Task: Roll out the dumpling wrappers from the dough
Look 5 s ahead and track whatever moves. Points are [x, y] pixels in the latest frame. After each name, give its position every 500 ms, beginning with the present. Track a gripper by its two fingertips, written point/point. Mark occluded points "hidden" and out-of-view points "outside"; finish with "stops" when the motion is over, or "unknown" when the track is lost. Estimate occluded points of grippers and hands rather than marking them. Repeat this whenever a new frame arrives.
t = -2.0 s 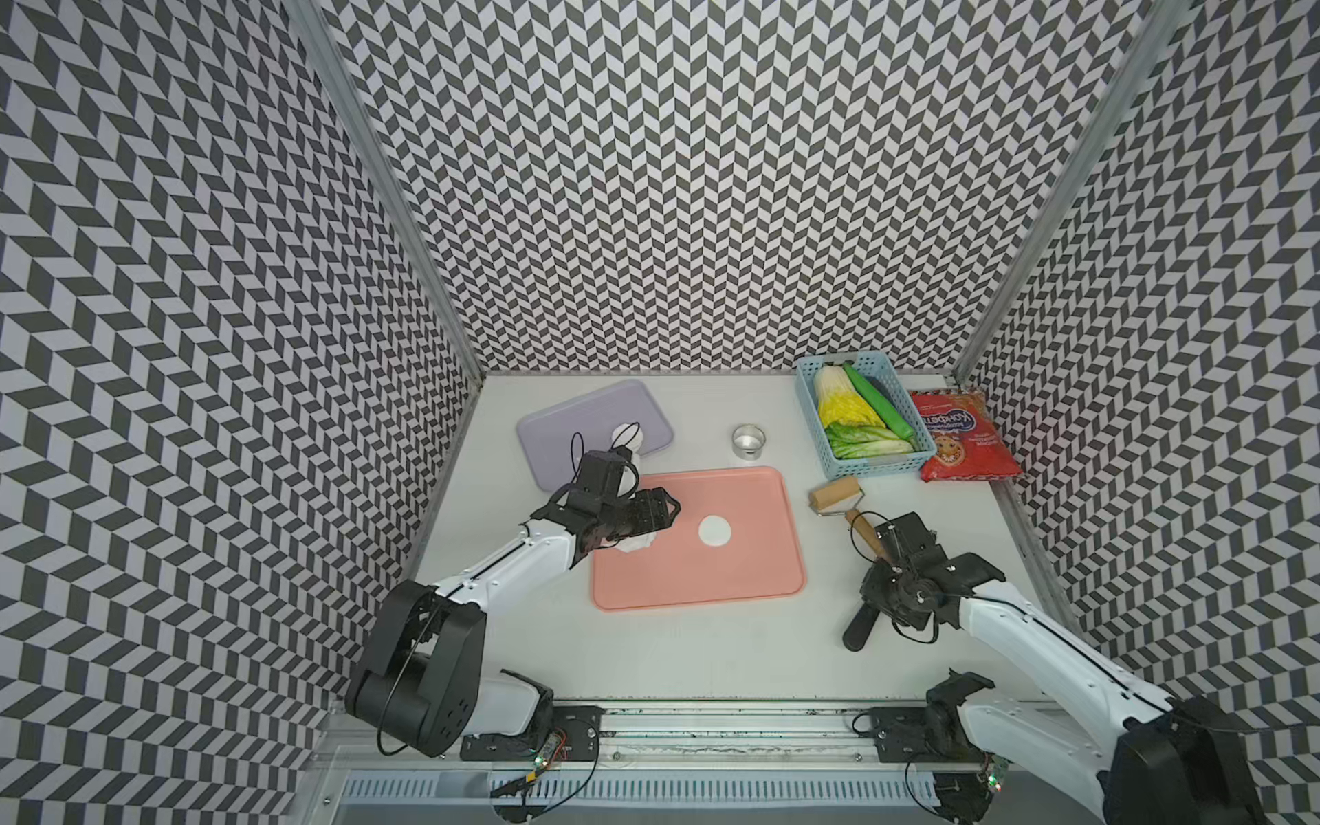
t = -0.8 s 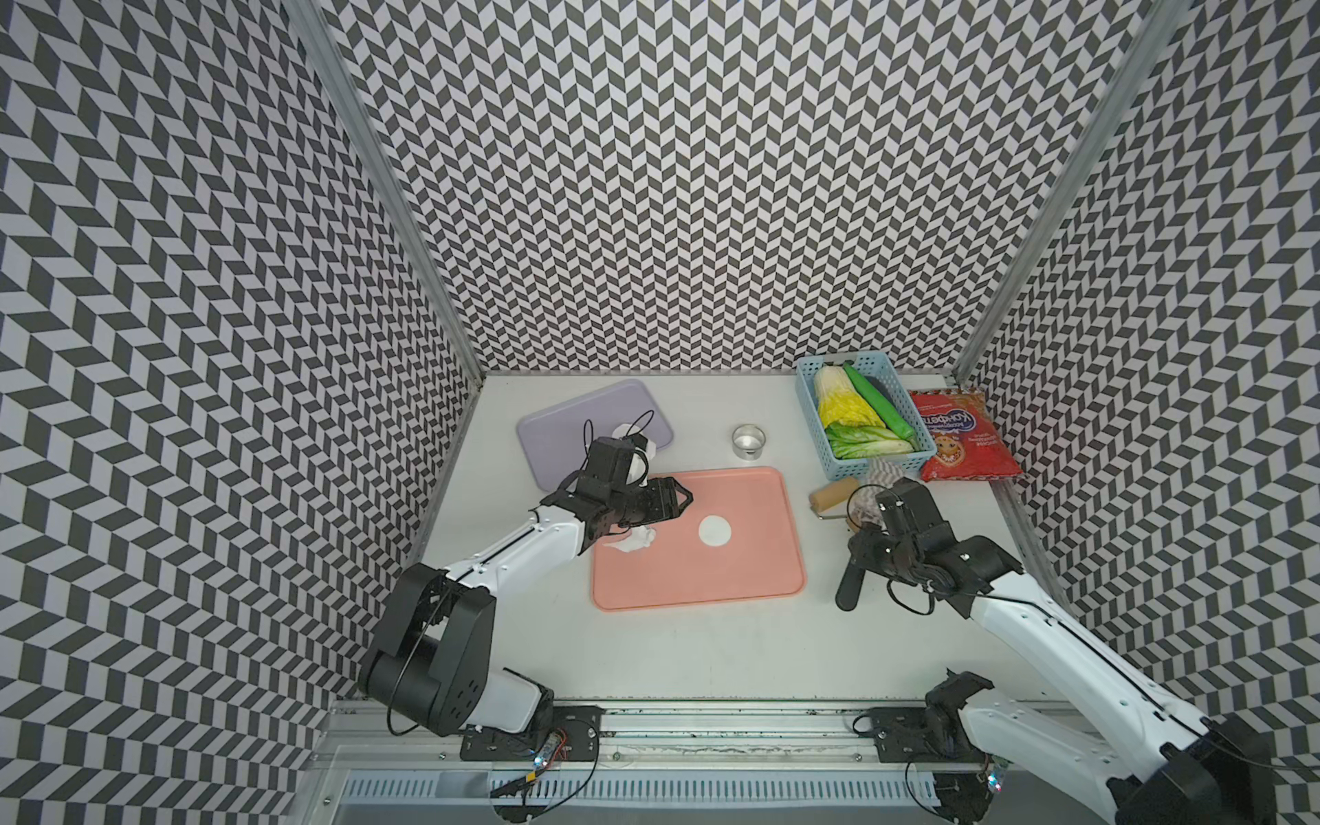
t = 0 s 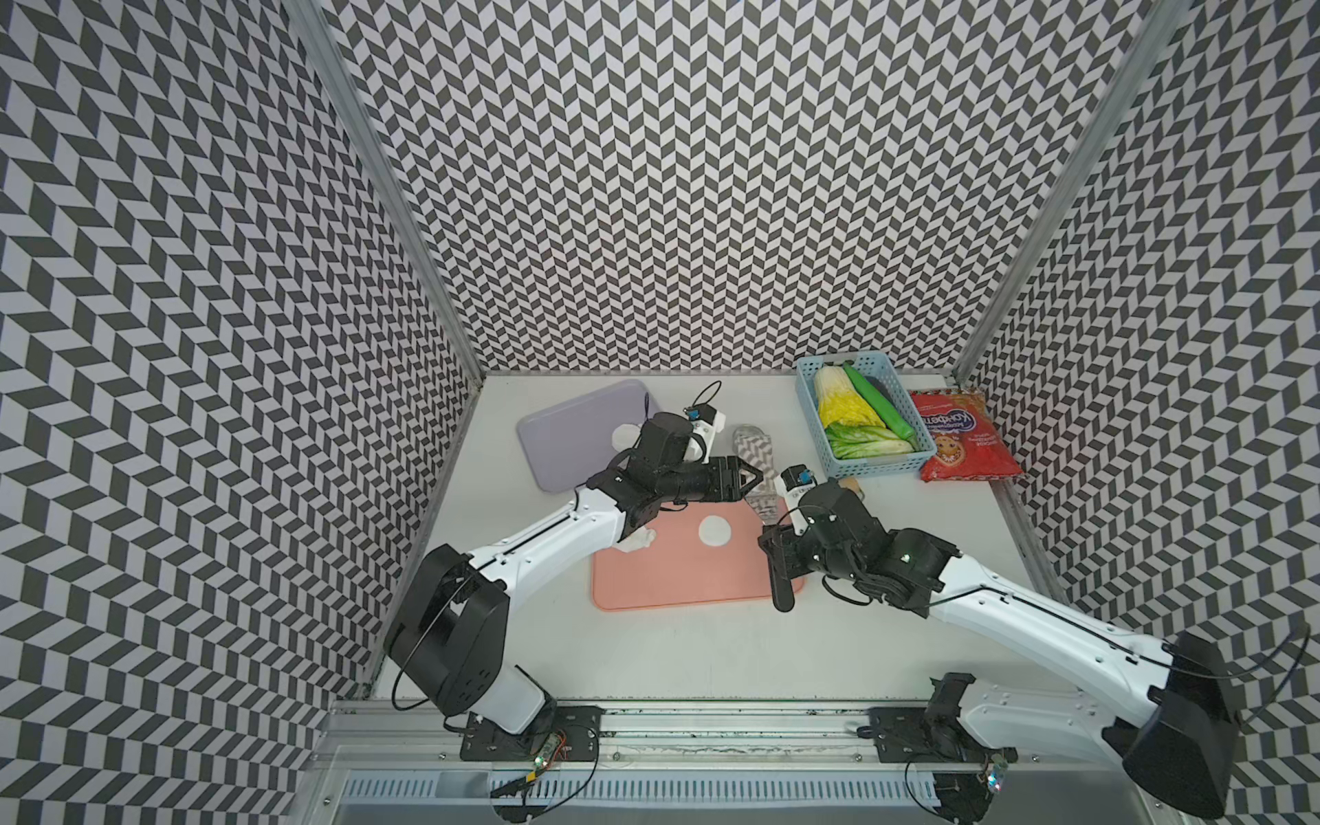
pink tray: [697, 538] [697, 538] [697, 538] [697, 538] [697, 538] [697, 538] [700, 538] [714, 534] [726, 529] stops
black-handled metal spatula: [767, 520] [764, 517] [761, 514] [759, 515] [769, 515] [773, 521] [769, 531] [769, 554] [790, 577] stops
round dough wrapper: [714, 530] [714, 530] [714, 530] [714, 530] [714, 530] [714, 530] [717, 529] [733, 526] [743, 519] stops
white dough scrap: [635, 530] [635, 530] [635, 530] [635, 530] [635, 530] [635, 530] [639, 530] [654, 528] [662, 525] stops
robot's left gripper: [737, 476]/[762, 474] [759, 476]/[759, 476] [747, 473]/[747, 473] [743, 474]/[744, 474] [703, 470]/[719, 463] [585, 553]/[614, 535] [592, 581]/[609, 569] [621, 581]/[627, 578] [635, 579]/[636, 579] stops
robot's right gripper: [760, 541]/[776, 536] [755, 541]/[776, 534] [752, 555]/[779, 548] [746, 551]/[769, 546] [765, 546]/[781, 544] [772, 553]/[788, 549] [771, 560]/[786, 556] [774, 586]/[789, 581] [793, 605]/[809, 599] [801, 617]/[817, 610] [801, 617]/[817, 610]

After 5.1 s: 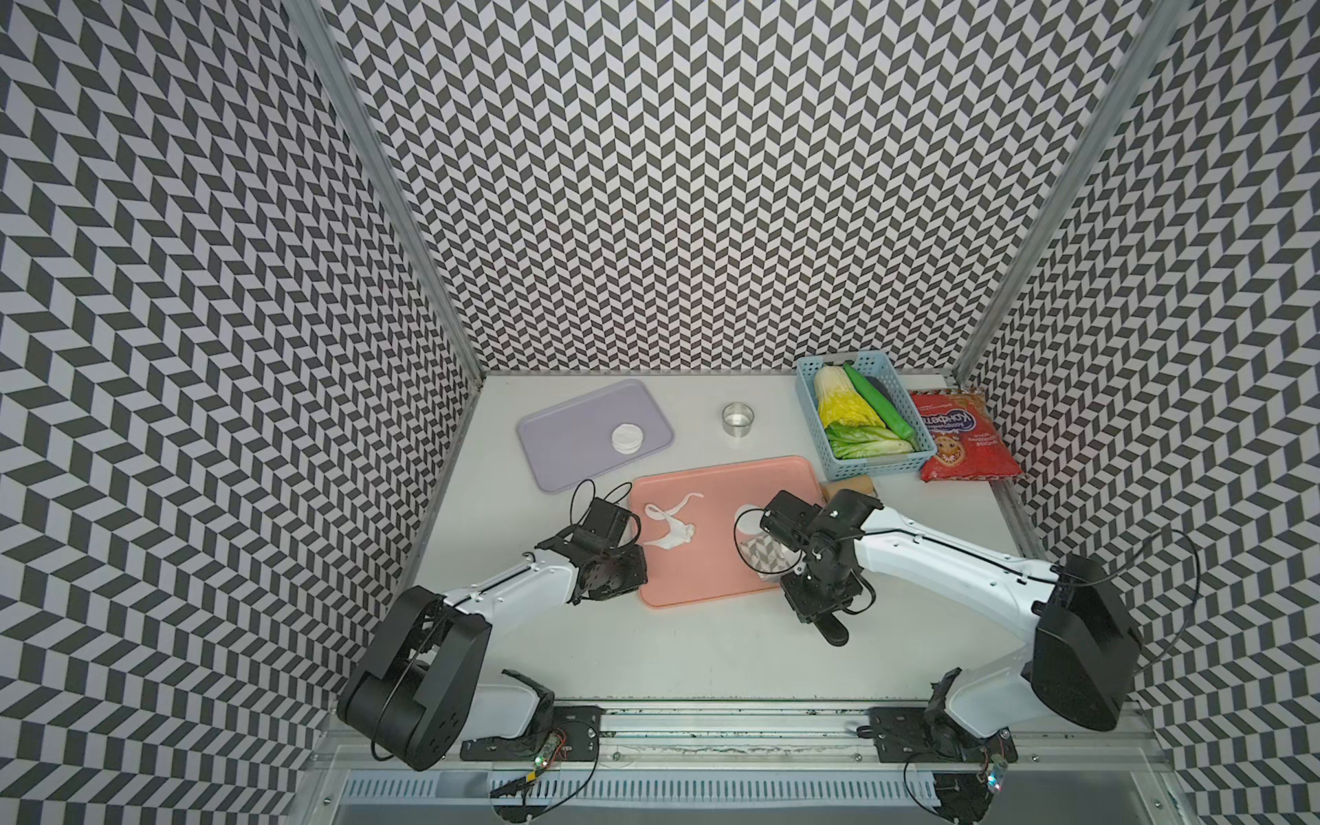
black-handled metal spatula: [794, 586] [792, 584] [779, 564] [786, 540] [789, 531] [788, 525] [779, 527] [774, 534] [771, 517] [764, 488] [709, 461]
round dough wrapper: [751, 520] [747, 515] [738, 495] [745, 480] [748, 478] [747, 480] [741, 484] [741, 487] [740, 467] [732, 434] [676, 412]
robot's left gripper: [642, 578]/[643, 578] [642, 578]/[643, 578] [642, 578]/[643, 578] [641, 578]/[642, 578] [641, 578]/[642, 578] [641, 578]/[642, 578] [641, 578]/[642, 578] [641, 579]/[642, 579] [636, 581]/[648, 578] [612, 559]/[642, 548] [546, 539]/[589, 508]
robot's right gripper: [802, 618]/[818, 611] [806, 621]/[822, 614] [785, 595]/[801, 589] [792, 568]/[808, 564] [808, 558]/[825, 554] [809, 544]/[825, 540] [791, 552]/[806, 545] [776, 558]/[791, 552] [786, 563]/[802, 558] [772, 523]/[788, 519] [713, 484]/[728, 477]

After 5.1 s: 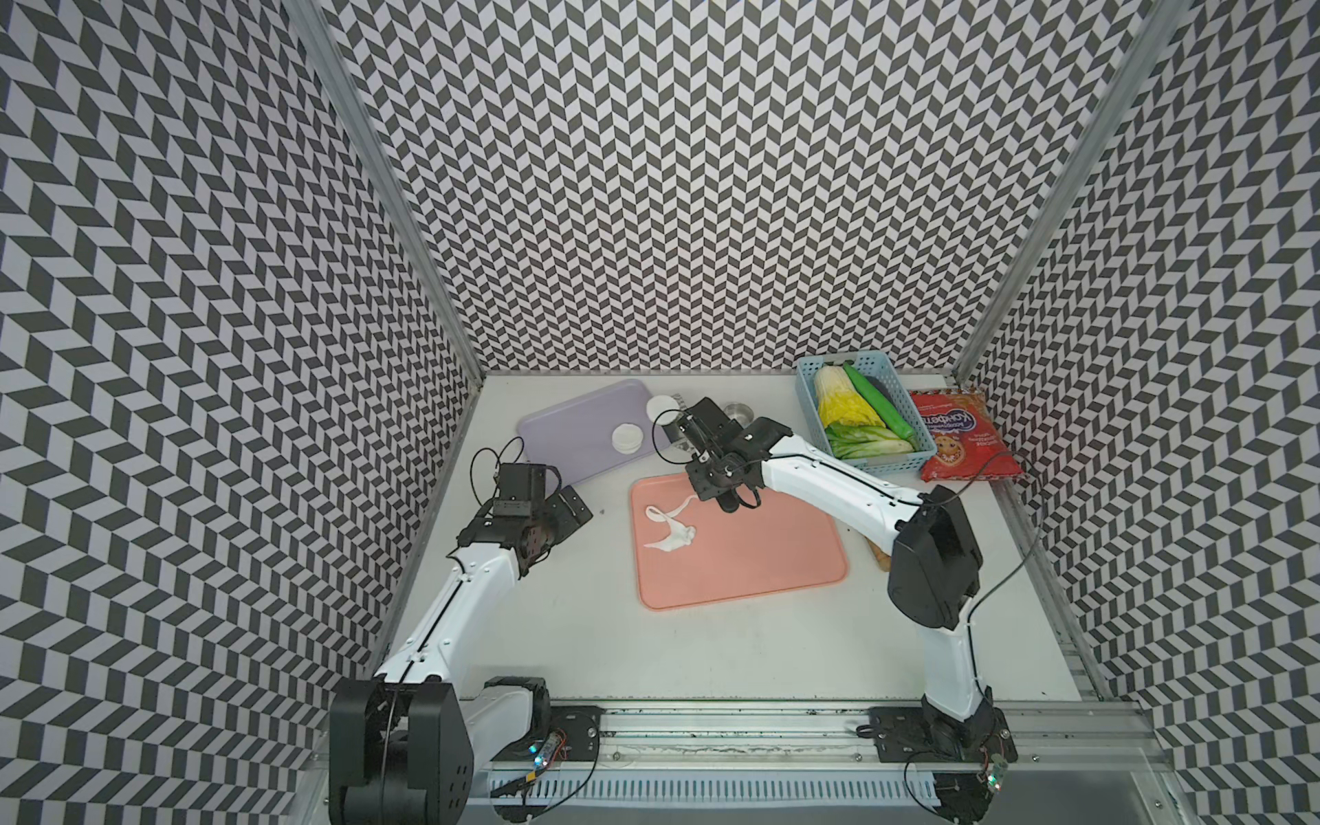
purple tray: [594, 433] [594, 433] [594, 433] [594, 433] [594, 433] [598, 441] [610, 456] [621, 461] stops
black-handled metal spatula: [695, 456] [664, 453] [661, 459] [674, 461] [686, 461] [686, 456] [688, 453] [695, 469] [700, 486] stops
round dough wrapper: [662, 408] [630, 413] [628, 418] [638, 418] [647, 416] [647, 408] [652, 405] [659, 427] [661, 449] stops
round dough wrapper: [627, 437] [627, 437] [627, 437] [627, 437] [627, 437] [634, 445] [648, 463] [656, 470] stops
robot's left gripper: [538, 540]/[579, 507] [528, 550]/[567, 513] [537, 545]/[564, 521] [530, 506]/[547, 489] [530, 496]/[544, 482] [541, 495]/[543, 492] [560, 511]/[561, 510] [560, 515]/[570, 509] stops
robot's right gripper: [702, 479]/[717, 472] [671, 475]/[684, 467] [666, 474]/[679, 465] [690, 477]/[703, 468] [693, 483]/[707, 474] [692, 477]/[706, 469] [692, 466]/[706, 458] [715, 500]/[727, 490] [711, 510]/[723, 499] stops

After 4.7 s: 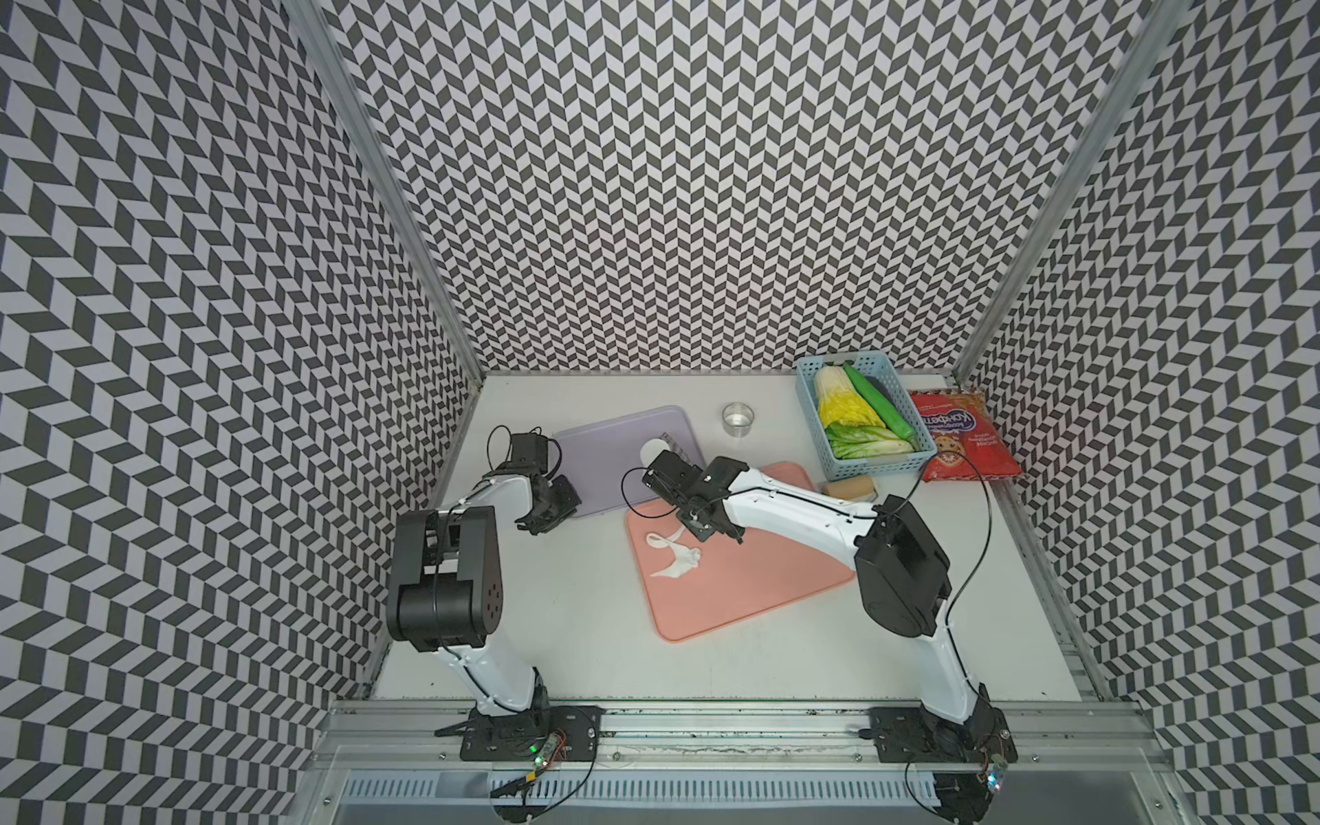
robot's right gripper: [708, 510]/[719, 498] [709, 512]/[720, 500] [710, 513]/[721, 501] [715, 515]/[726, 503] [727, 510]/[737, 498] stops

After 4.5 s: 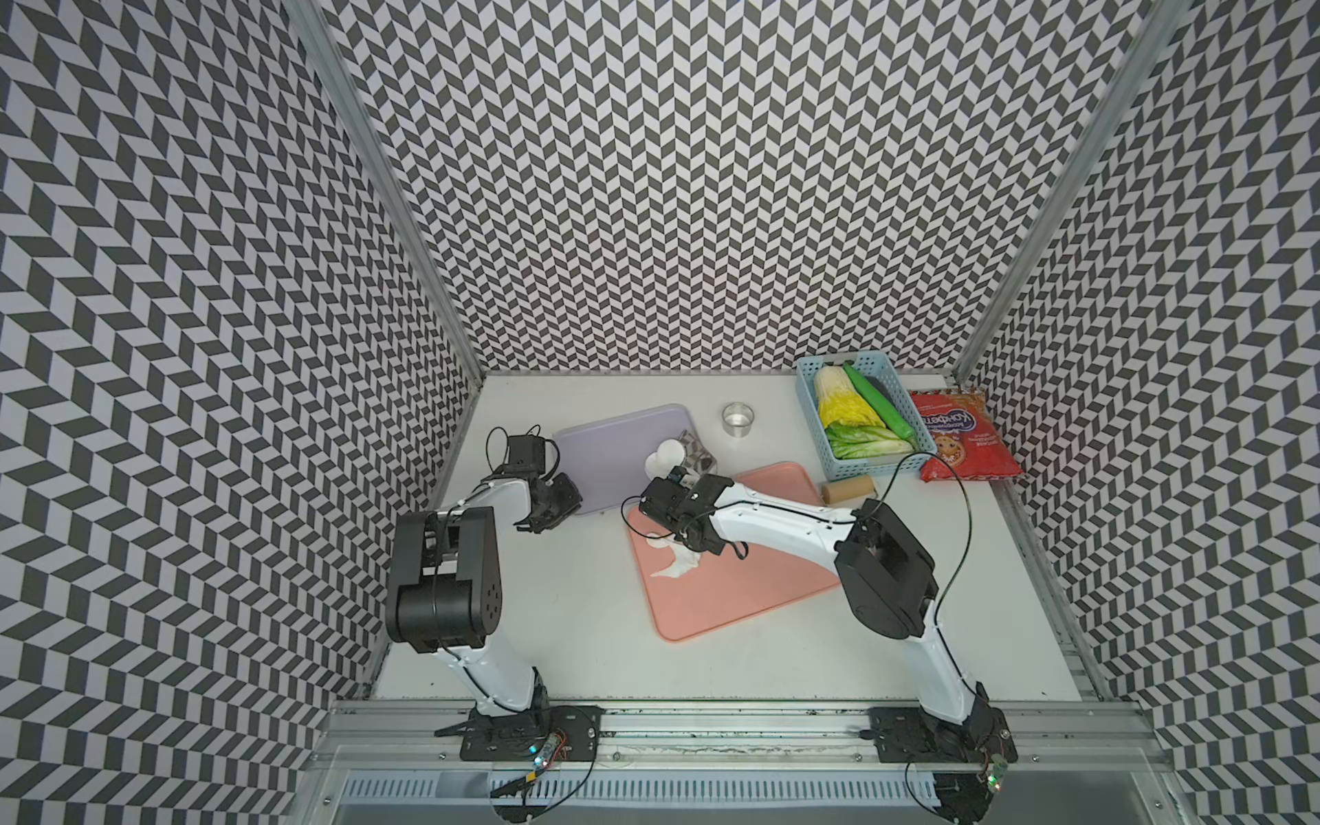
black-handled metal spatula: [709, 495] [712, 495] [714, 495] [721, 492] [734, 486] [748, 479] [816, 484] [882, 535] [916, 563] stops
robot's left gripper: [569, 511]/[579, 503] [569, 511]/[580, 503] [570, 511]/[580, 503] [570, 511]/[580, 503] [570, 511]/[580, 503] [568, 511]/[580, 501] [554, 504]/[580, 486] [598, 501]/[630, 489] [610, 511]/[642, 501] [607, 517]/[640, 507] [582, 487]/[628, 468]
robot's right gripper: [733, 510]/[742, 498] [736, 508]/[745, 496] [741, 507]/[750, 495] [741, 509]/[750, 497] [741, 513]/[750, 501] [752, 502]/[763, 491] [803, 504]/[821, 500] [867, 559]/[885, 567] [895, 584]/[909, 597] [884, 568]/[908, 590] [872, 476]/[915, 509]

